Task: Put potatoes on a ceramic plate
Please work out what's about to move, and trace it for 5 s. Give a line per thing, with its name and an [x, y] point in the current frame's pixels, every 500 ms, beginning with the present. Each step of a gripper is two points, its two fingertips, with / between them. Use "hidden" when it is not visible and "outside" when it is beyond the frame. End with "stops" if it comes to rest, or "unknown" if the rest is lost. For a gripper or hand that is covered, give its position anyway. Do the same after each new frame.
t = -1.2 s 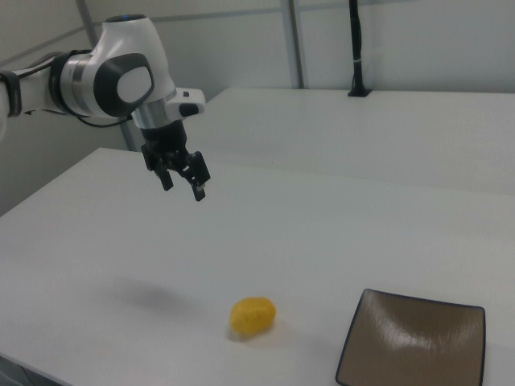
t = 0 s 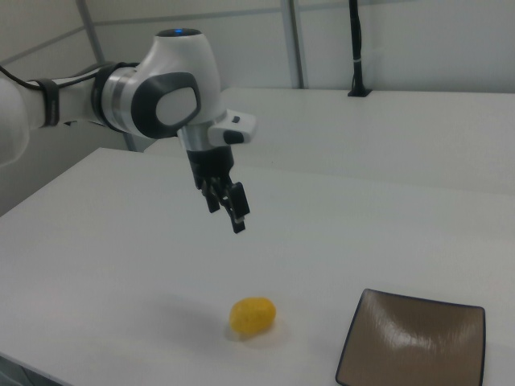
yellow potato: [253, 316] [253, 316] [253, 316] [254, 318] [256, 321] [289, 294] [322, 268] [355, 268] [388, 312] [415, 349] [419, 355]
gripper: [238, 230]/[216, 212] [263, 266]/[247, 241] [262, 311]/[250, 283] [266, 337]/[254, 309] [265, 335]/[256, 315] [289, 294]/[279, 274] [327, 276]/[311, 257] [385, 258]/[359, 246] [420, 297]/[386, 295] [423, 293]/[380, 292] [363, 289]/[328, 275]

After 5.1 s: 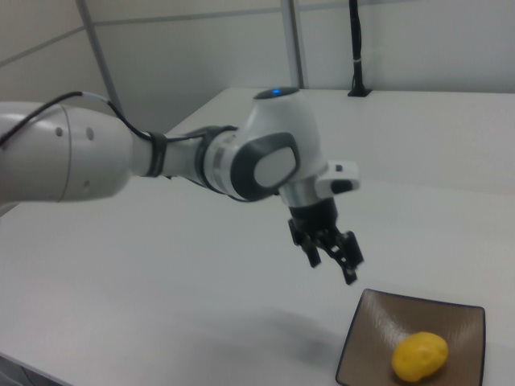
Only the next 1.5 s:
gripper: [352, 282]/[319, 267] [257, 229]/[233, 215] [187, 207]/[157, 198] [182, 204]/[151, 196]

